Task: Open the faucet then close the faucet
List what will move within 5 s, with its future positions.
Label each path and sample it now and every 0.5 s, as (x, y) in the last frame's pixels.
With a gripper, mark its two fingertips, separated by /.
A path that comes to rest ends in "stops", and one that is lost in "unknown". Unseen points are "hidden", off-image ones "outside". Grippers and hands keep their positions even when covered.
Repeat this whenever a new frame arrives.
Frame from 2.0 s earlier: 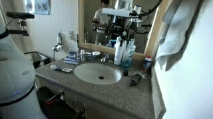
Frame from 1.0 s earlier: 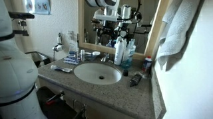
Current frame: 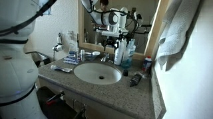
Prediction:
gripper: (114, 53)/(105, 51) (112, 52)/(103, 50) (111, 53)/(102, 51) (110, 54)/(101, 52) (108, 55)/(102, 54) (106, 55)/(104, 54) (106, 55)/(104, 54) (106, 52)/(103, 52) stops

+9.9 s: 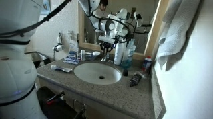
gripper: (106, 55)/(104, 55) (106, 55)/(104, 55) (106, 55)/(104, 55) (106, 56)/(104, 55) (106, 56)/(103, 55) (106, 56)/(103, 55) (106, 56)/(103, 55) (106, 56)/(103, 55) (98, 68)/(95, 67) (100, 65)/(92, 62) (104, 53)/(95, 50)

